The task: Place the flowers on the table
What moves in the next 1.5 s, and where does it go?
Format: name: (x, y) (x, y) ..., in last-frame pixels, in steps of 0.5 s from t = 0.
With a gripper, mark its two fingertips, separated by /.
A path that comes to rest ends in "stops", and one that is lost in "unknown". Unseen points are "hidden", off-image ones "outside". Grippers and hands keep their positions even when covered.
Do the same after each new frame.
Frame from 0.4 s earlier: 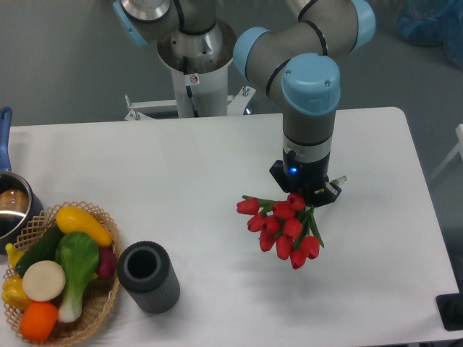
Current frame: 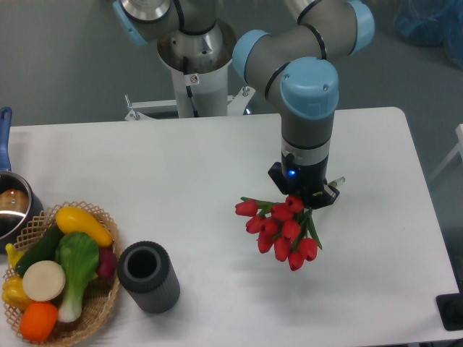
bunch of red tulips: (285, 226) (274, 236) (267, 255) (271, 268)
gripper: (301, 209)/(301, 209) (291, 219)/(290, 219) (282, 239)/(279, 237) (287, 251)/(269, 240)

